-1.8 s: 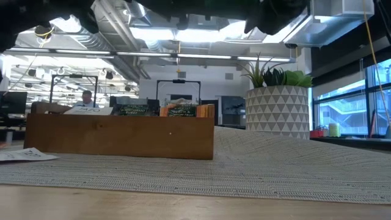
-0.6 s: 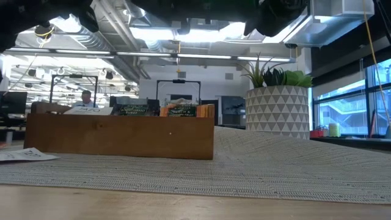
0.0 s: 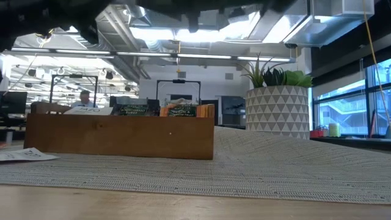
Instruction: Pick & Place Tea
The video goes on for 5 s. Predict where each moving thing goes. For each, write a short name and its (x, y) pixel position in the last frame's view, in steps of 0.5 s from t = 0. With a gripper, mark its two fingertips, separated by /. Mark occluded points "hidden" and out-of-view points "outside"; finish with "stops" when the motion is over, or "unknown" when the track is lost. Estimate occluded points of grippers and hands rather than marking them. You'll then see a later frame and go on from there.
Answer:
dark purple blackcurrant tea packet: hidden hidden (136, 35) (139, 70) (141, 91) (139, 100) (135, 107) (132, 114) (130, 117) stops
robot's left gripper: outside (103, 17)/(100, 13) (101, 22)/(98, 18) (101, 31)/(97, 28) (102, 40)/(99, 37) (102, 40)/(99, 37) (112, 42)/(109, 39) (127, 53)/(119, 48) (149, 71)/(140, 62) (151, 91)/(145, 82) (136, 103)/(130, 95)
robot's right gripper: (137, 0)/(137, 1) (160, 15)/(160, 16) (160, 37)/(160, 37) (162, 83)/(163, 83) (171, 89)/(171, 89) (168, 87)/(171, 92) (175, 80)/(177, 82) (200, 28)/(201, 35) (211, 44)/(211, 51) stops

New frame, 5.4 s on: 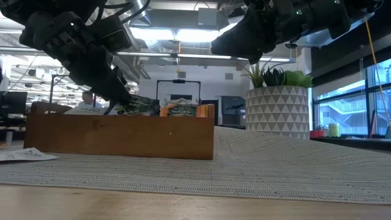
dark purple blackcurrant tea packet: (131, 116) (128, 104) (129, 105) (127, 120) (127, 123) stops
succulent in patterned pot: (277, 106) (277, 106) (277, 106) (277, 106) (277, 106) (277, 106) (277, 106) (277, 106) (280, 107) (286, 108) (291, 109)
robot's left gripper: (132, 102)/(129, 99) (130, 90)/(129, 90) (131, 91)/(131, 91) (131, 94)/(128, 91) (123, 103)/(118, 99) (69, 84)/(62, 76) (34, 96)/(29, 93) (71, 71)/(70, 71) (81, 70)/(81, 70) (79, 76)/(79, 76) (85, 104)/(85, 104)
robot's right gripper: (212, 45)/(211, 51) (212, 47)/(212, 53) (212, 48)/(212, 54) (212, 48)/(212, 54) (212, 48)/(212, 54) (212, 48)/(212, 54) (209, 50)/(210, 56) (198, 86)/(200, 88) (235, 131)/(236, 128) (256, 134)/(257, 129) (213, 131)/(215, 128)

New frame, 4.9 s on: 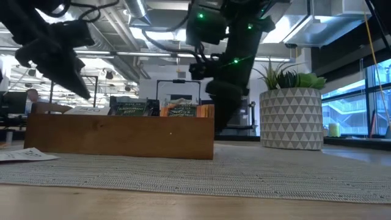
robot's left gripper: (89, 98)/(89, 98) (76, 118)/(76, 118) (92, 113)/(92, 113) (130, 101)/(130, 101) (156, 111)/(156, 111) (158, 137)/(158, 137) (152, 144)/(152, 144) (153, 144)/(153, 144) (161, 144)/(161, 144) (163, 143)/(163, 143) (166, 142)/(166, 142)
robot's right gripper: (219, 132)/(221, 129) (207, 127)/(209, 124) (173, 111)/(176, 114) (166, 112)/(169, 114) (168, 116)/(170, 120) (172, 121)/(174, 126) (169, 116)/(176, 128) (163, 133)/(171, 146) (165, 139)/(172, 148) (166, 142)/(171, 149) (167, 144)/(170, 148)

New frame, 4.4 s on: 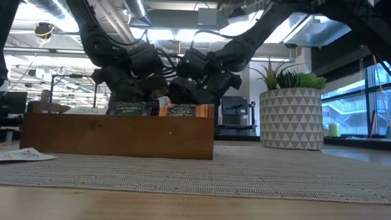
orange peach tea packet: hidden hidden hidden hidden hidden (167, 112) (162, 106) (157, 101) (154, 99) (148, 97) (144, 87)
robot's left gripper: (163, 143)/(163, 143) (165, 143)/(165, 143) (169, 141)/(169, 141) (171, 140)/(171, 140) (175, 116)/(175, 116) (155, 91)/(155, 91) (137, 97)/(137, 97) (141, 82)/(139, 80) (143, 87)/(142, 84) stops
robot's right gripper: (166, 141)/(172, 149) (167, 144)/(171, 149) (168, 144)/(171, 148) (172, 145)/(172, 146) (176, 143)/(176, 143) (175, 115)/(175, 115) (168, 94)/(168, 95) (166, 91)/(166, 91) (163, 89)/(163, 89) (155, 84)/(155, 84) (153, 82)/(153, 82)

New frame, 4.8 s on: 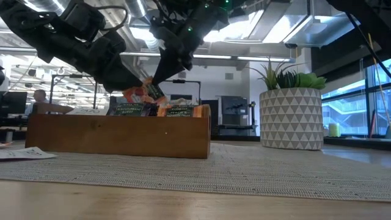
orange peach tea packet: (145, 95) (143, 73) (142, 51) (141, 29) (142, 21) (143, 19) (165, 47) (174, 83) (177, 98) (179, 107) (181, 116)
robot's left gripper: (143, 90)/(142, 85) (143, 88)/(143, 88) (151, 57)/(151, 57) (133, 24)/(133, 24) (134, 14)/(134, 14) (134, 15)/(133, 14) (139, 34)/(132, 26) (140, 40)/(133, 31) (140, 42)/(133, 34) (140, 44)/(133, 36) (139, 45)/(133, 37)
robot's right gripper: (154, 82)/(154, 82) (150, 79)/(151, 80) (176, 54)/(178, 59) (155, 16)/(160, 23) (150, 7)/(153, 14) (152, 11)/(152, 12) (174, 25)/(174, 25) (185, 67)/(185, 67) (184, 90)/(184, 90) (188, 117)/(189, 117) (190, 109)/(192, 109)

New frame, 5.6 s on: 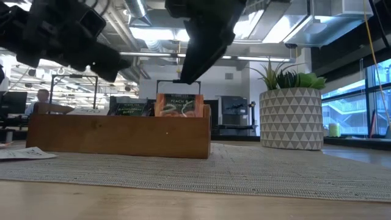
orange peach tea packet: (2, 145) (2, 145) (2, 145) (2, 145) (2, 145) (1, 146) hidden (1, 114) (55, 57) (111, 2) hidden
robot's left gripper: (131, 62)/(121, 53) (76, 102)/(65, 97) outside outside outside outside outside outside (32, 49)/(32, 49) outside outside
robot's right gripper: (184, 82)/(189, 85) (180, 87)/(183, 88) (174, 84)/(177, 86) (169, 80)/(172, 84) (168, 79)/(171, 83) (168, 80)/(171, 83) (168, 80)/(171, 83) (168, 81)/(171, 81) (176, 78)/(178, 77) (149, 35)/(154, 39) outside

